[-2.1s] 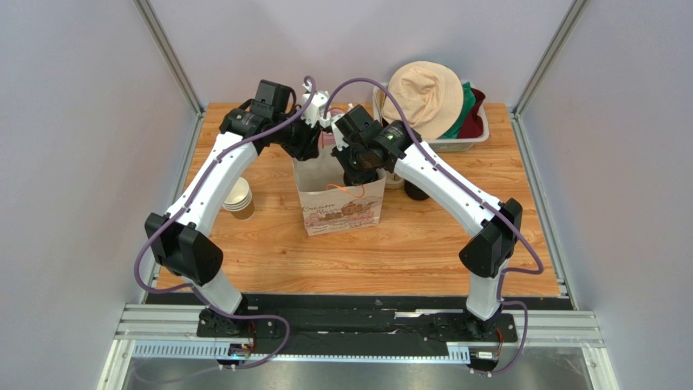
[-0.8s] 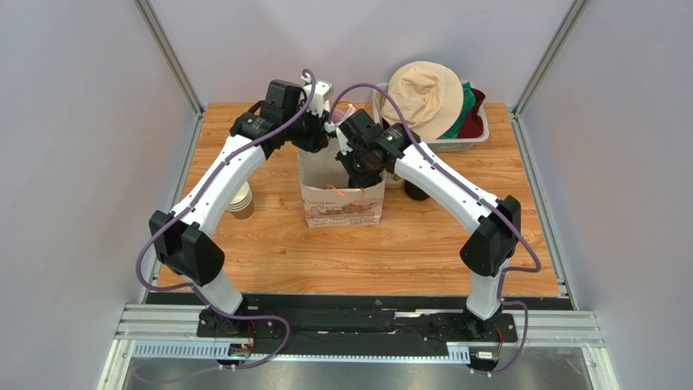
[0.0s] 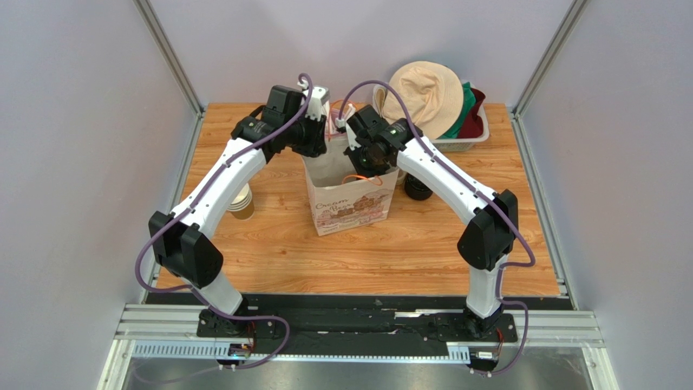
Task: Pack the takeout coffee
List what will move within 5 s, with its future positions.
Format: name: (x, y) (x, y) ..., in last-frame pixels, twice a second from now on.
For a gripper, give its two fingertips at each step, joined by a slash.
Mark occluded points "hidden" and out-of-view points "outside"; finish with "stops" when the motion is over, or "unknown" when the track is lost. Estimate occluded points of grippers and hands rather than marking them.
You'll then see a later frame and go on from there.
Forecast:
robot's right gripper: (363, 183)/(364, 183) (365, 187)/(366, 186) (359, 194)/(360, 193) (358, 195)/(359, 194) (359, 195)/(360, 194) (362, 199)/(363, 199) (362, 199)/(362, 199) (364, 204)/(365, 203) (364, 205)/(365, 205) (365, 208)/(366, 208) (364, 200)/(369, 195)

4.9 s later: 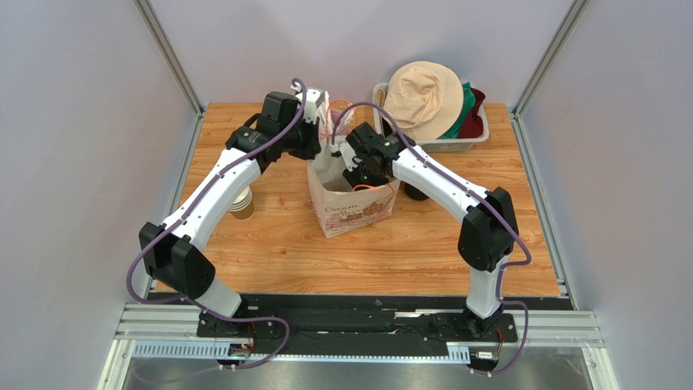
paper bag with orange handles: (353, 190) (354, 191) (354, 189) (347, 188) (345, 189) (337, 193) (323, 203) (303, 210) (291, 208) stops
robot's left gripper: (319, 149)/(320, 149) (319, 149)/(320, 150) (318, 150)/(320, 150) (314, 152)/(315, 153) (312, 153)/(314, 154) (304, 157)/(306, 158) (288, 165)/(290, 166) (269, 171)/(271, 171) (254, 172)/(264, 176) (249, 169)/(267, 176) (241, 170)/(260, 177)
robot's right gripper: (365, 203)/(367, 201) (359, 198)/(375, 184) (358, 169)/(375, 153) (383, 131)/(404, 119) (376, 153)/(384, 149) (367, 162)/(367, 162) (356, 173)/(356, 173) (343, 191)/(346, 187) (349, 149)/(365, 136) (334, 129)/(346, 122) (331, 113)/(345, 106)

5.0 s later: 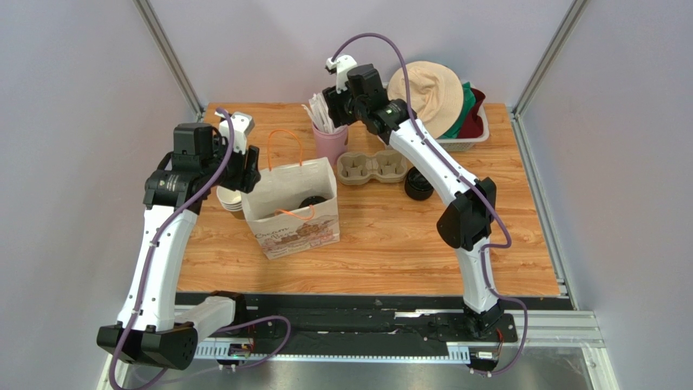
white wrapped straw: (327, 116) (327, 116) (327, 116) (327, 116) (328, 115) (334, 109) (348, 98) (327, 141) (309, 170) hidden hidden
robot's left gripper: (241, 170)/(260, 177) (239, 169)/(260, 176) (239, 169)/(260, 176) (239, 170)/(260, 176) (239, 170)/(260, 177) (239, 171)/(259, 178) (231, 170)/(252, 175) (206, 156)/(233, 160) (188, 160)/(217, 161) (186, 169)/(215, 169) (188, 172)/(217, 173)
robot's right gripper: (331, 115)/(345, 107) (332, 120)/(346, 113) (335, 127)/(347, 121) (337, 128)/(346, 123) (339, 124)/(341, 123) (342, 117)/(343, 117) (362, 85)/(363, 84) (341, 132)/(341, 131) (324, 159)/(325, 158) (280, 185)/(280, 184) (267, 202)/(267, 201)

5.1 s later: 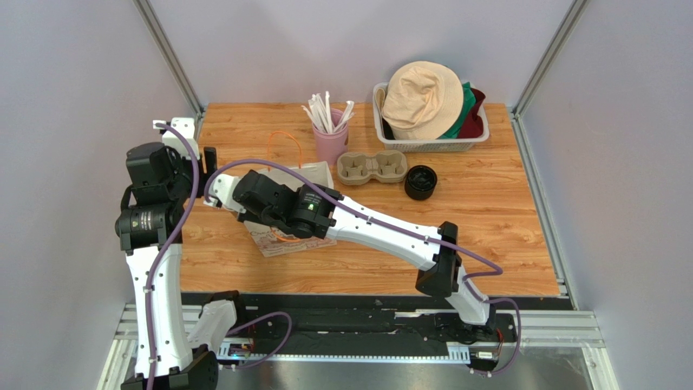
paper bag with orange handles: (288, 209) (288, 210) (288, 209) (288, 209) (288, 209) (288, 209) (288, 209) (291, 209) (300, 207) (314, 202) (349, 190)
coffee cup with black lid: hidden hidden hidden (313, 213) (313, 213) (313, 213) (313, 213) (314, 213) (321, 210) (332, 202) (367, 192)
white wrapped straw: hidden hidden (285, 205) (286, 208) (286, 208) (286, 208) (286, 208) (288, 209) (297, 210) (313, 206) (332, 191)
robot's left gripper: (188, 172)/(217, 173) (190, 172)/(219, 173) (197, 172)/(226, 174) (215, 172)/(242, 177) (229, 177)/(254, 184) (232, 178)/(256, 186) (241, 178)/(263, 187) (240, 180)/(261, 189) (240, 180)/(260, 188) (244, 170)/(265, 180) (249, 162)/(269, 172)
robot's right gripper: (266, 201)/(266, 200) (259, 203)/(268, 180) (272, 154)/(288, 132) (339, 141)/(358, 125) (330, 167)/(346, 155) (325, 179)/(339, 169) (331, 179)/(346, 166) (327, 186)/(340, 176) (335, 175)/(335, 175) (353, 166)/(353, 166) (389, 159)/(389, 159)

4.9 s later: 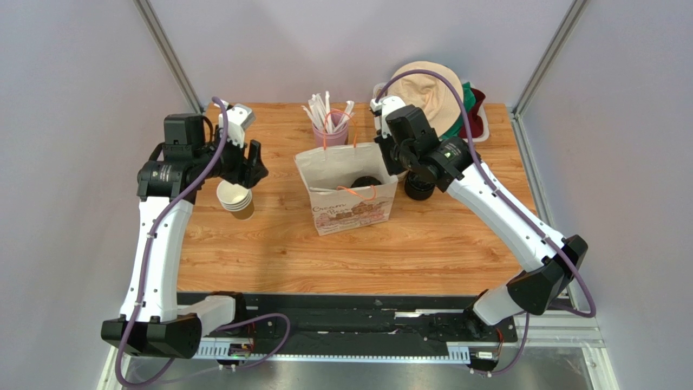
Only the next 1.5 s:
paper bag with orange handles: (348, 190) (363, 190) (368, 189) (368, 188)
coffee cup with black lid: (366, 192) (378, 193) (383, 195) (383, 195)
white wrapped straw: (330, 191) (344, 191) stops
robot's left gripper: (249, 162)/(268, 172) (254, 158)/(274, 169) (254, 150)/(277, 163) (219, 104)/(256, 119)
robot's right gripper: (387, 159)/(387, 159) (404, 164)/(404, 164) (399, 172)/(426, 160) (474, 104)/(518, 99)

